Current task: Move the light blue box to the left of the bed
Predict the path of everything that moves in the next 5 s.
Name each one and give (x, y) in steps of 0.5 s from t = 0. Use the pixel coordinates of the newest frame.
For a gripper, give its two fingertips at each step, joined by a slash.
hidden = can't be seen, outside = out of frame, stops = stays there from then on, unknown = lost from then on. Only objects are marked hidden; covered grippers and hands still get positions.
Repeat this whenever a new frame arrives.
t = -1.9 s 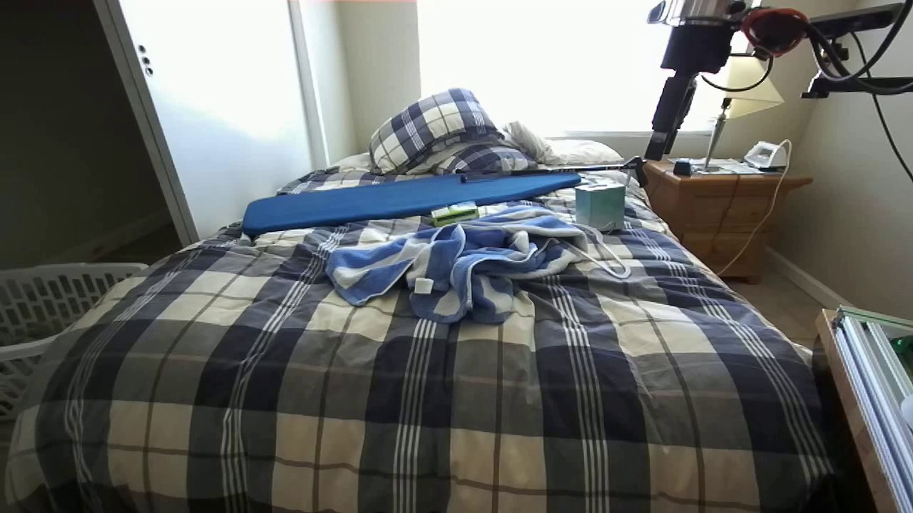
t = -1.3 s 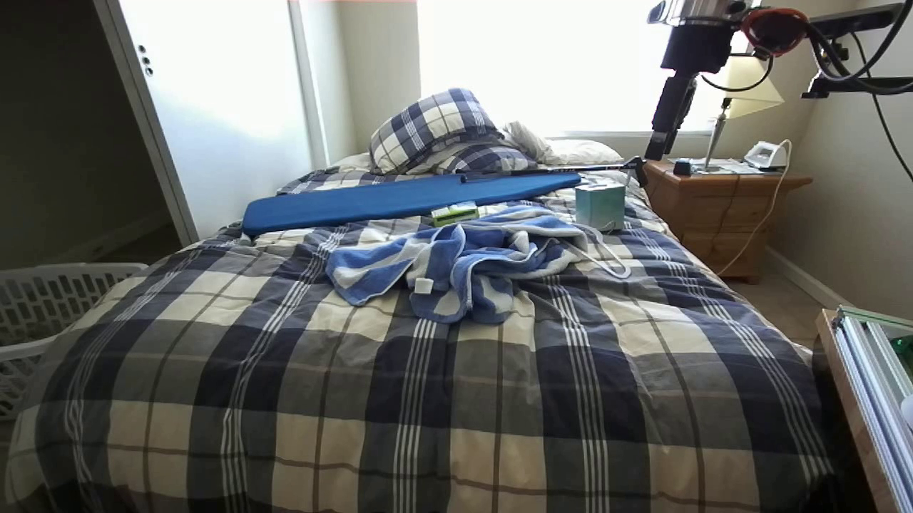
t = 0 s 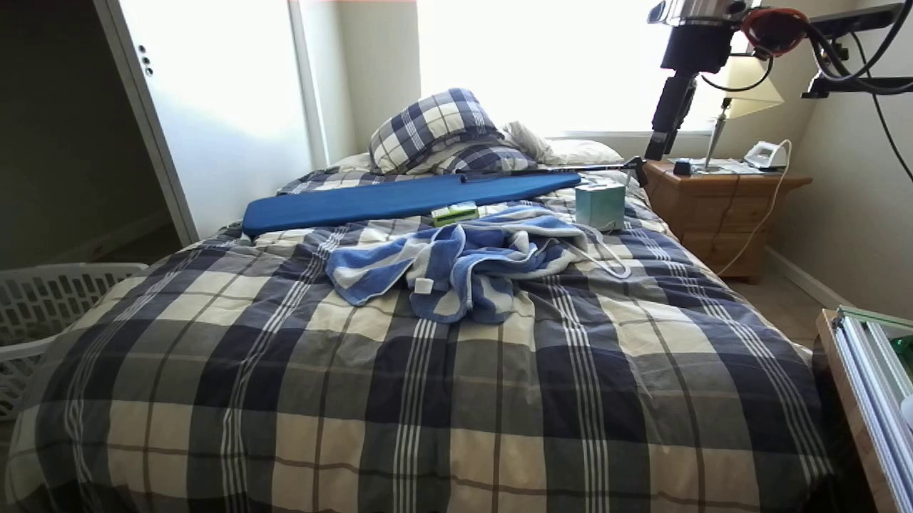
gripper: (662, 154)/(653, 160) (662, 154)/(653, 160) (662, 153)/(652, 160) (645, 145)/(632, 148) (616, 154)/(604, 157) (611, 173)/(598, 178) (608, 173)/(594, 178) (611, 173)/(593, 183) (612, 182)/(596, 198) stops

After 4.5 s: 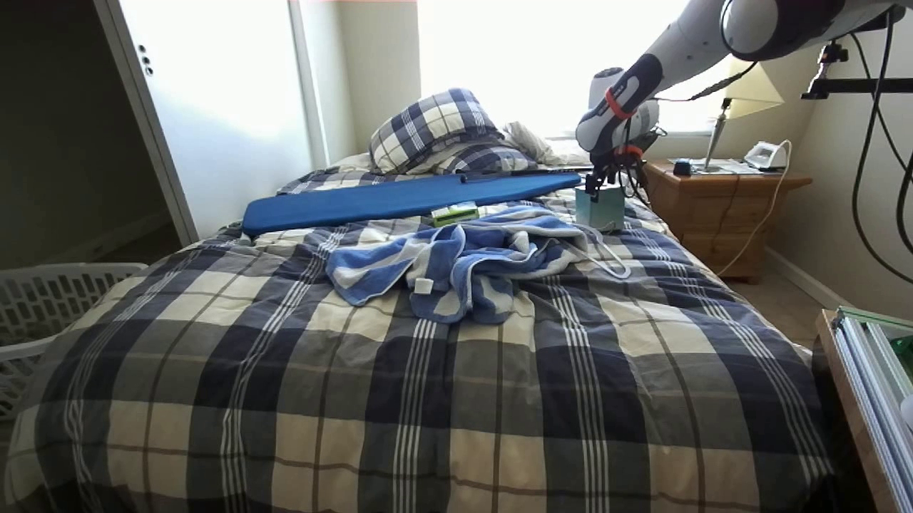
light blue box: (601, 207) (599, 207) (596, 210) (601, 212) (607, 211) (608, 209) (608, 209) (609, 202) (591, 162) (539, 131) (473, 117)
gripper: (610, 184)/(595, 201) (606, 181)/(596, 202) (587, 189)/(583, 210) (591, 202)/(592, 219) (605, 200)/(604, 213) (614, 207)/(606, 219) (611, 216)/(603, 225) (605, 202)/(601, 206) (586, 164)/(585, 165) (536, 136)/(536, 137) (473, 123)/(474, 125)

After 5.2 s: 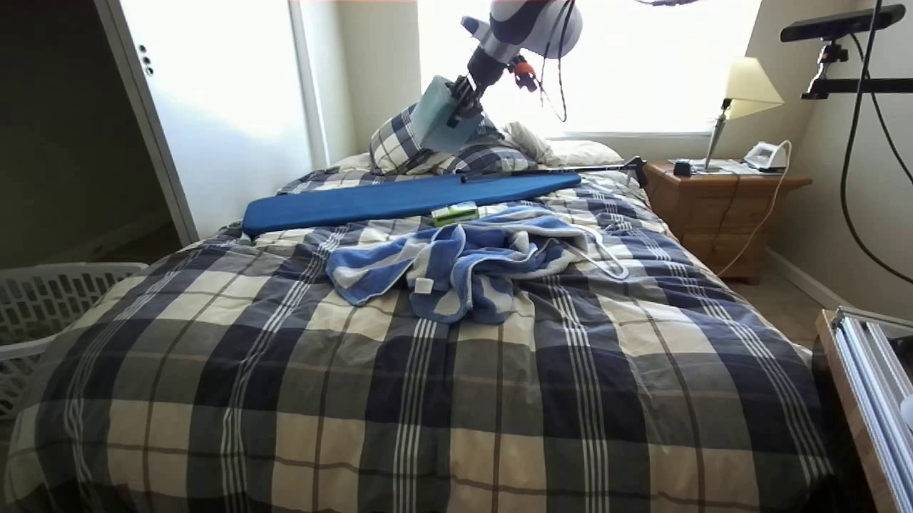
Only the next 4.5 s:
light blue box: (445, 114) (441, 115) (421, 114) (408, 126) (407, 143) (408, 171) (408, 215) stops
gripper: (450, 126)/(450, 127) (448, 127)/(448, 129) (429, 125)/(429, 127) (414, 134)/(415, 135) (416, 157)/(417, 158) (416, 155)/(421, 162) (413, 143)/(427, 161) (398, 142)/(418, 163) (419, 149)/(448, 161) (429, 159)/(457, 168)

